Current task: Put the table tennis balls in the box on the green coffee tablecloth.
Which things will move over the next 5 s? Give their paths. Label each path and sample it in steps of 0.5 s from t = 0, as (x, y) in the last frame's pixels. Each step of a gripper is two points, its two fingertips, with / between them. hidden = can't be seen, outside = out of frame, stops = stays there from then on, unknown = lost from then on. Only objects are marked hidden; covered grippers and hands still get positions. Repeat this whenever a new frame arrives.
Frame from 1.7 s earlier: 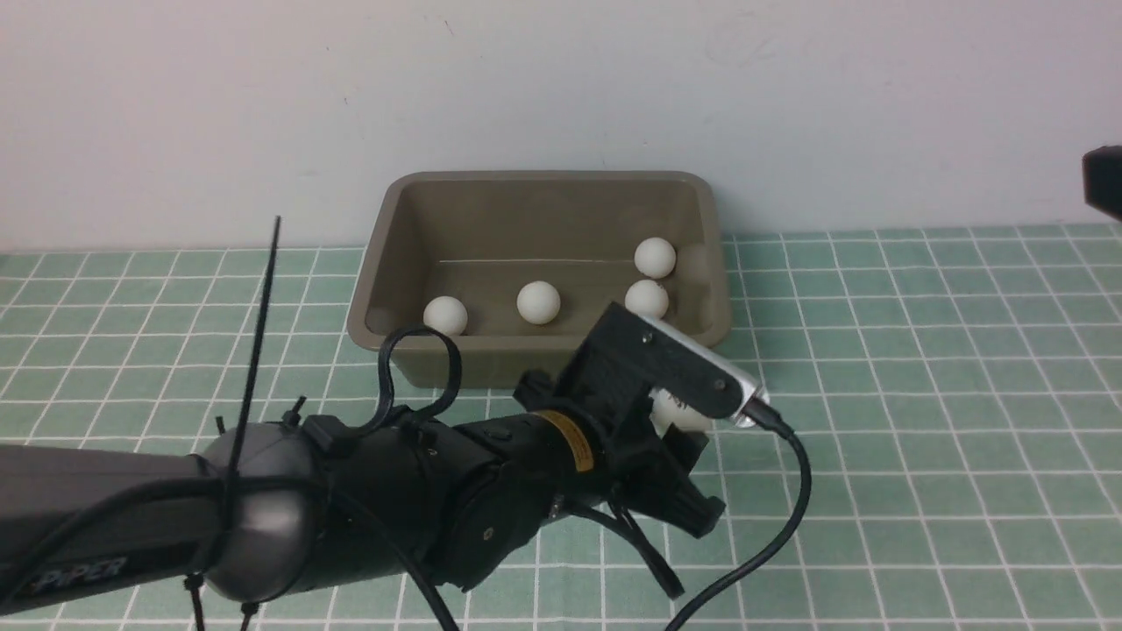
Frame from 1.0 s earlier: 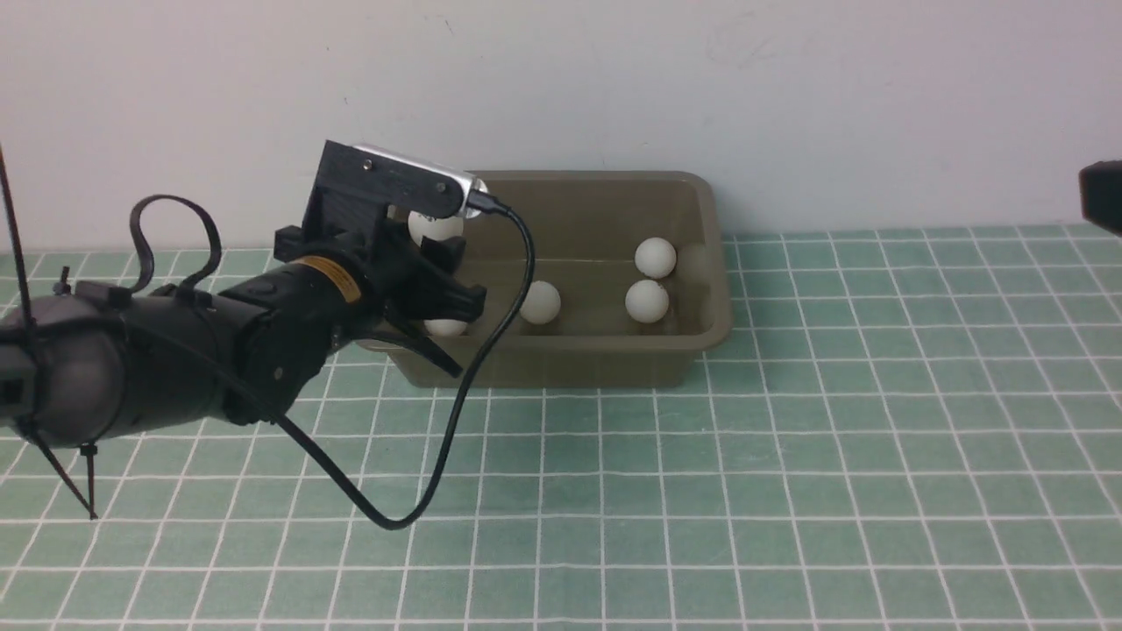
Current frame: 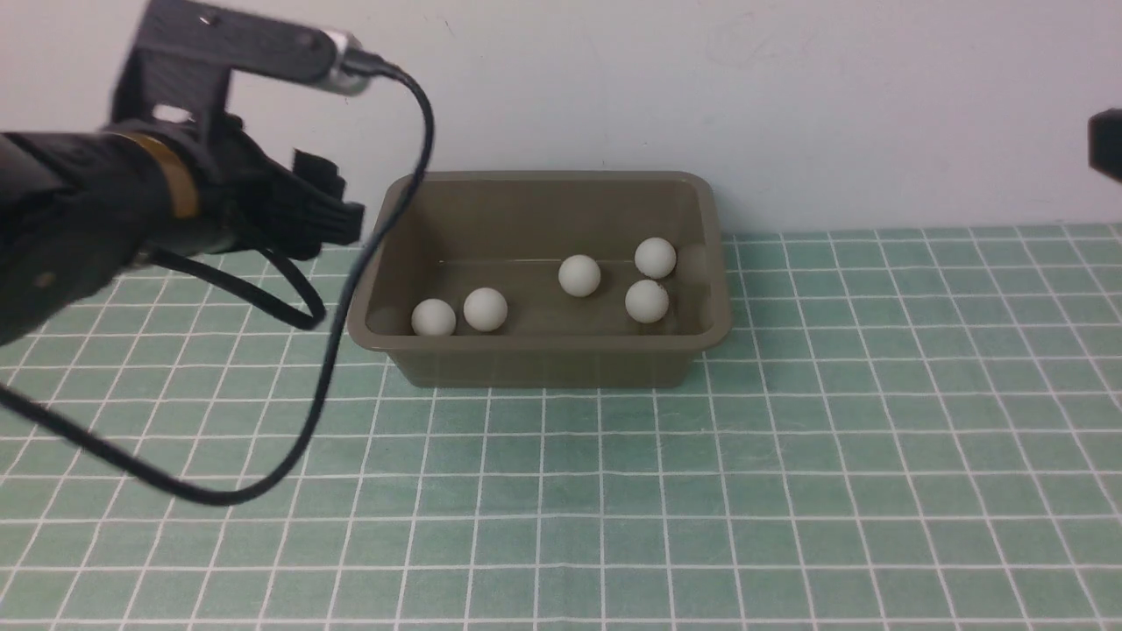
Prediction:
white table tennis ball: (486, 308) (500, 311) (515, 315) (532, 322) (549, 330) (549, 319) (542, 314) stops
white table tennis ball: (579, 275) (599, 266) (607, 262) (597, 263) stops
robot's left gripper: (213, 148)/(294, 166) outside/(47, 177) outside/(42, 316) outside (22, 208)/(115, 259) (31, 211)/(122, 262) stops
robot's right gripper: (1114, 112)/outside (1115, 108)/outside (1107, 147)/outside (1107, 150)/outside (1107, 150)/outside (1109, 137)/outside (1101, 123)/outside (1100, 94)/outside outside outside outside

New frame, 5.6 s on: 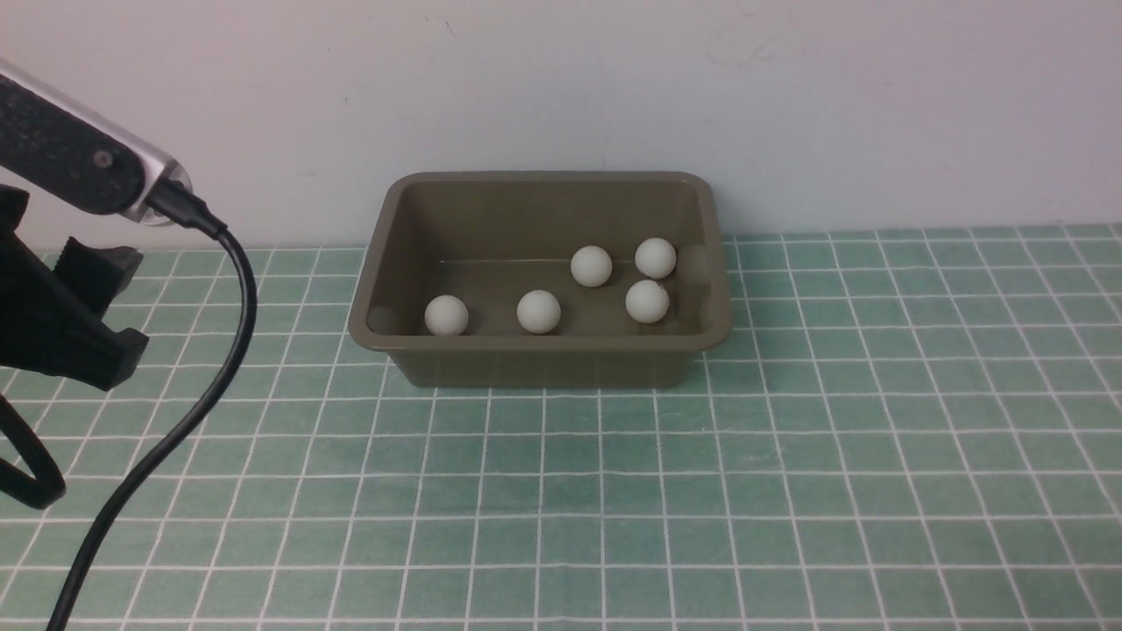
robot's left gripper: (31, 211)/(122, 262) (31, 211)/(122, 262) (31, 211)/(122, 262) (31, 211)/(122, 262) (71, 255)/(163, 276) outside/(1, 429) outside outside outside outside outside

